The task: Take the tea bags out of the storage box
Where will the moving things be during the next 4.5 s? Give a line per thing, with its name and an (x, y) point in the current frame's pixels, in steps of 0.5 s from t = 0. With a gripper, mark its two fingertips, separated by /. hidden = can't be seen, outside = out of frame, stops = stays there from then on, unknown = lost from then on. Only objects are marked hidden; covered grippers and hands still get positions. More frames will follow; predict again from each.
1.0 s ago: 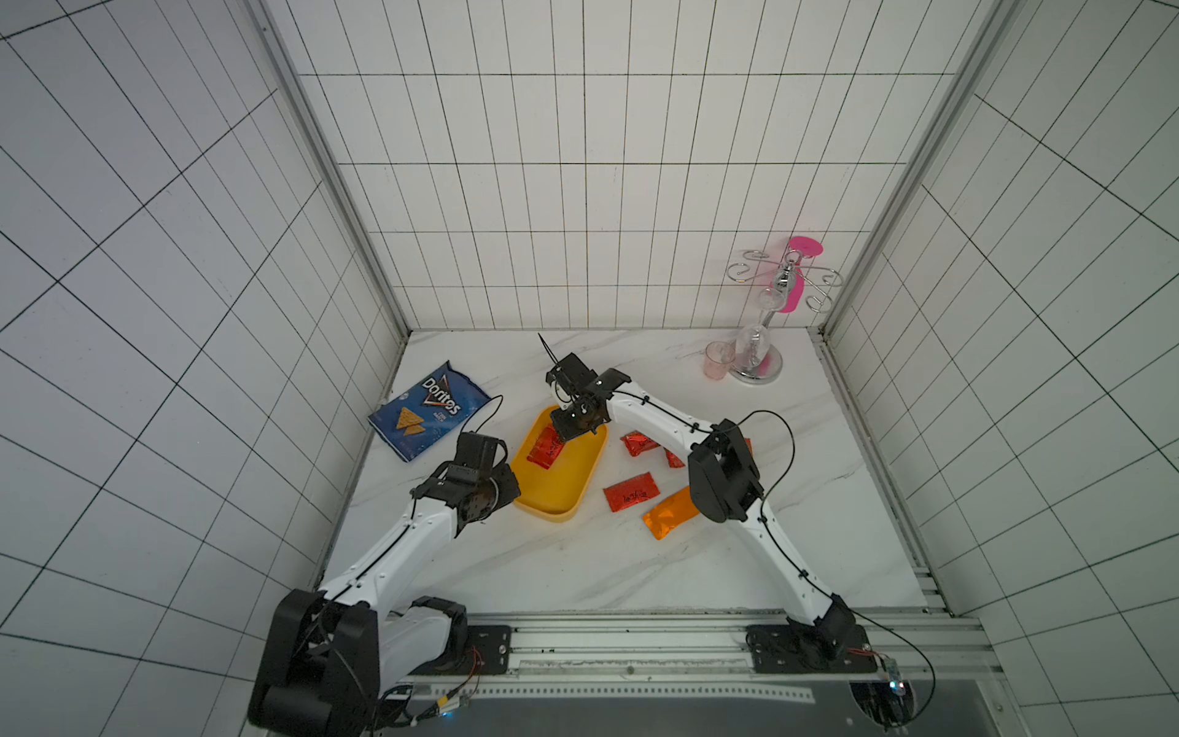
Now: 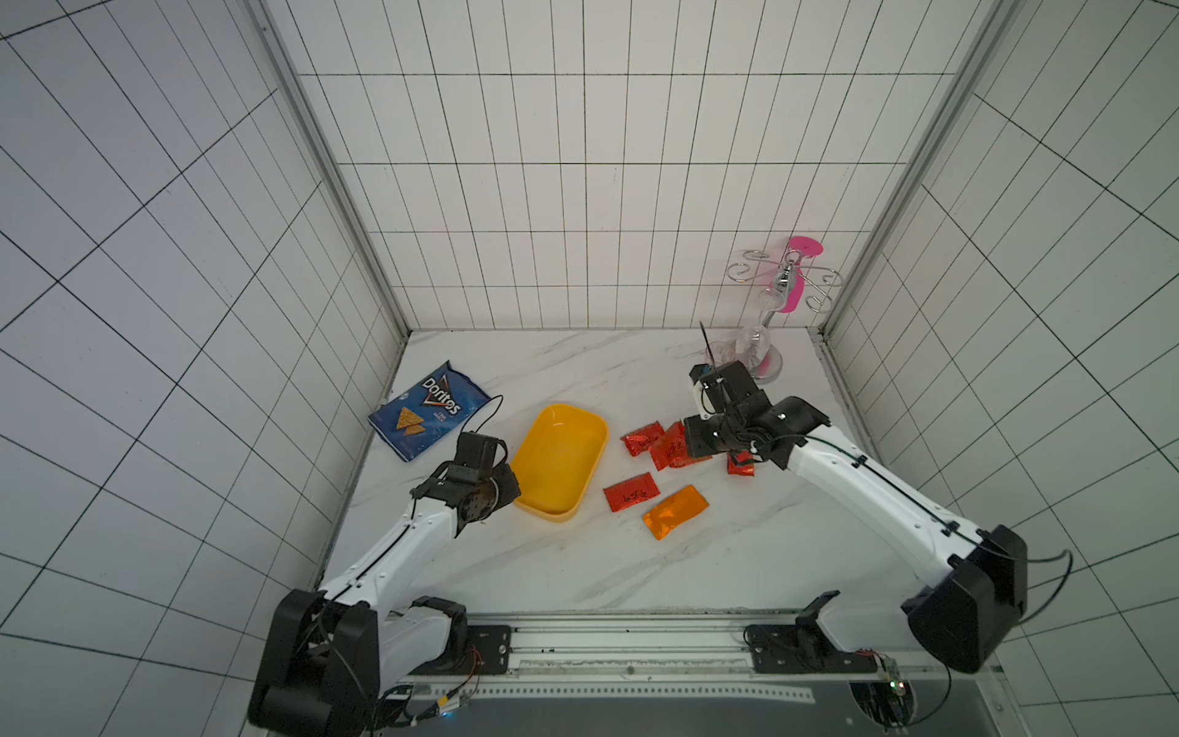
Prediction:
red tea bag: (676, 442) (708, 497) (729, 532) stops
left gripper: (516, 494)/(512, 499) (516, 494)/(512, 499) (516, 494)/(512, 499) (514, 489)/(514, 499) (510, 483)/(516, 498) (503, 458)/(524, 484) (418, 439)/(475, 418) (430, 439)/(483, 425) (441, 423)/(491, 414) (437, 419)/(489, 410)
right gripper: (683, 442)/(689, 451) (722, 488)/(725, 498) (740, 521)/(744, 528) (740, 511)/(744, 521) (743, 493)/(744, 510) (744, 477)/(747, 497) (764, 439)/(822, 462) (786, 437)/(848, 456) (782, 424)/(834, 439) (780, 427)/(831, 439)

